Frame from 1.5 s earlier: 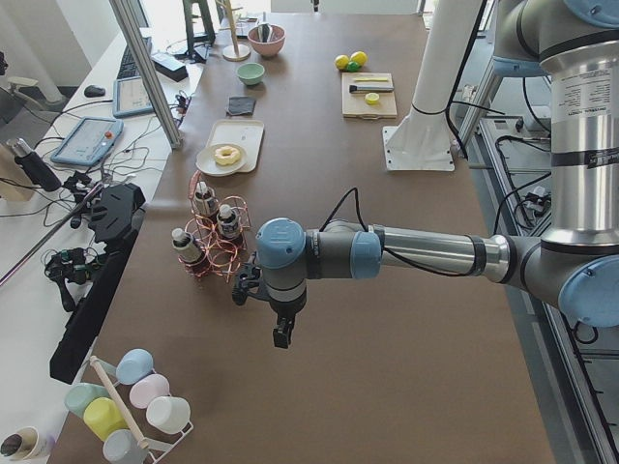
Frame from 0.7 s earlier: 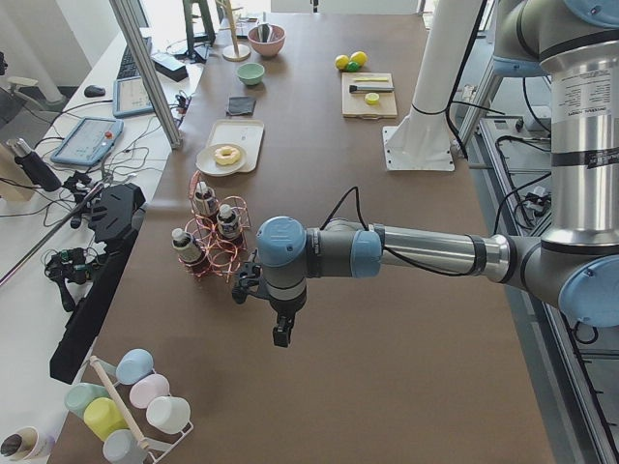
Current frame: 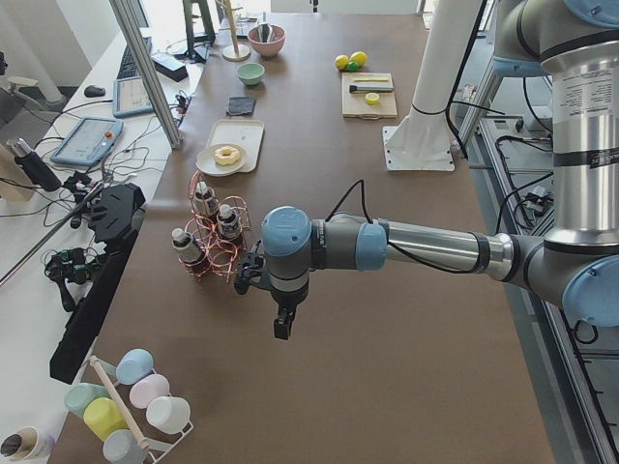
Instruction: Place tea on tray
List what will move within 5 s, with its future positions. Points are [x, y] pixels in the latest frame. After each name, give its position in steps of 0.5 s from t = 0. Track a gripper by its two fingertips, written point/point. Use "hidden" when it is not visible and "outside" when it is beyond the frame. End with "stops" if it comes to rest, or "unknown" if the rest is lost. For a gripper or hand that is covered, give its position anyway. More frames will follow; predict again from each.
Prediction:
robot's left gripper: [286, 333]/[296, 299] [282, 326]/[293, 292] [276, 327]/[289, 293] [274, 307]/[290, 274] [245, 274]/[262, 243] [236, 232]/[248, 205] [230, 214]/[239, 190] [220, 215]/[229, 194] [214, 218]/[222, 199] stops

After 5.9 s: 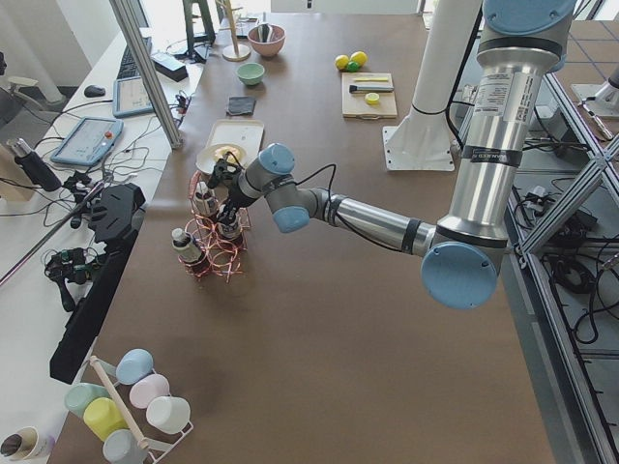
tea bottle with white cap: [229, 228] [226, 216] [223, 204] [228, 188] [249, 167] [269, 146] [291, 133] [304, 129] stops
robot's left gripper: [219, 222]/[226, 205] [220, 216]/[224, 207] [211, 204]/[215, 195] [211, 173]/[214, 164] [228, 148]/[233, 140] [255, 126]/[259, 120] [285, 114]/[289, 109] [300, 112]/[304, 107] [301, 112]/[305, 107] [301, 114]/[304, 110] [296, 109]/[306, 95]

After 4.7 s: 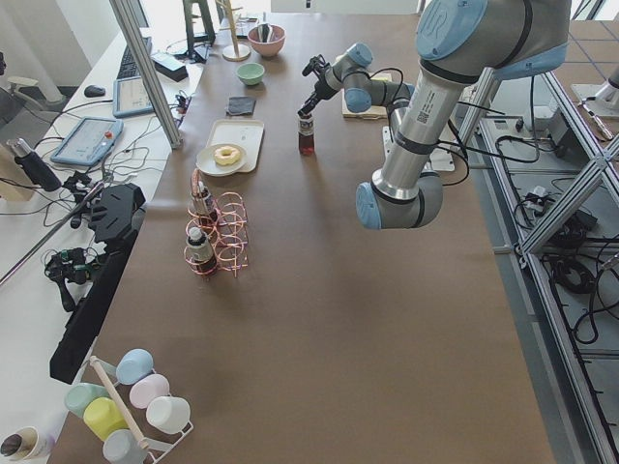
tea bottle with white cap: [306, 130] [306, 130] [306, 130] [306, 130] [306, 130] [306, 130] [306, 130] [306, 130] [306, 130] [305, 130] [295, 121]
robot's left gripper: [300, 115]/[305, 107] [292, 103]/[302, 89] [274, 124]/[284, 105] [275, 194]/[286, 174] [267, 280]/[285, 254] [265, 323]/[284, 294] [271, 333]/[289, 303] stops
robot's right gripper: [307, 11]/[303, 3] [306, 10]/[302, 3] [298, 10]/[294, 2] [285, 31]/[281, 24] [285, 71]/[285, 63] [300, 96]/[301, 85] [303, 116]/[305, 102] [302, 119]/[304, 106] [299, 118]/[301, 105] [300, 116]/[301, 107] [291, 107]/[292, 102]

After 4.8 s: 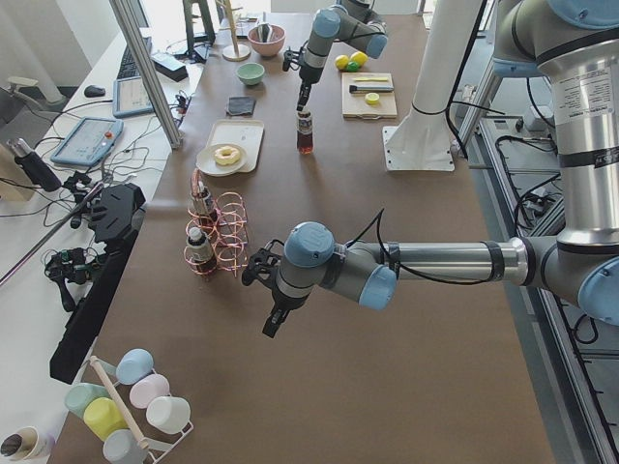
tea bottle with white cap: [305, 130] [278, 107] [244, 100] [236, 106] [233, 114] stops
robot's left gripper: [271, 331]/[289, 301] [271, 330]/[289, 300] [271, 328]/[288, 298] [270, 324]/[288, 294] [270, 324]/[288, 294] [270, 324]/[288, 294] [269, 323]/[287, 293] [269, 321]/[287, 292] [271, 327]/[289, 297] [297, 358]/[310, 324] [301, 353]/[309, 318]
robot's right gripper: [298, 113]/[299, 108] [270, 88]/[271, 83] [233, 81]/[234, 76] [222, 87]/[223, 83] [223, 95]/[225, 90] [223, 96]/[225, 92] [219, 93]/[224, 84] [237, 62]/[241, 53] [277, 34]/[278, 25] [297, 23]/[297, 13] [309, 24]/[310, 14]

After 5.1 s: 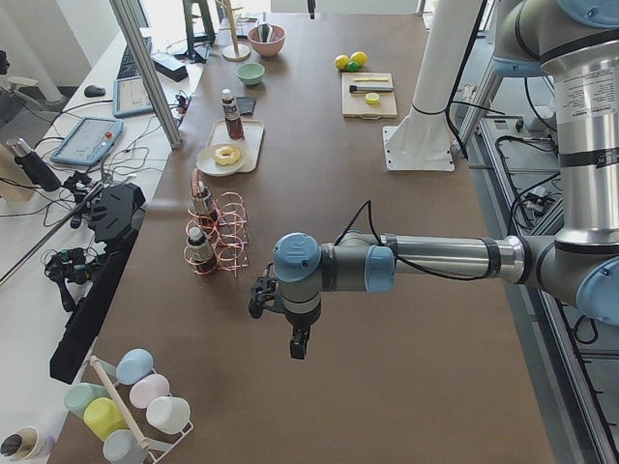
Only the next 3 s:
robot's right gripper: [313, 22]/[314, 12] [329, 10]/outside stops

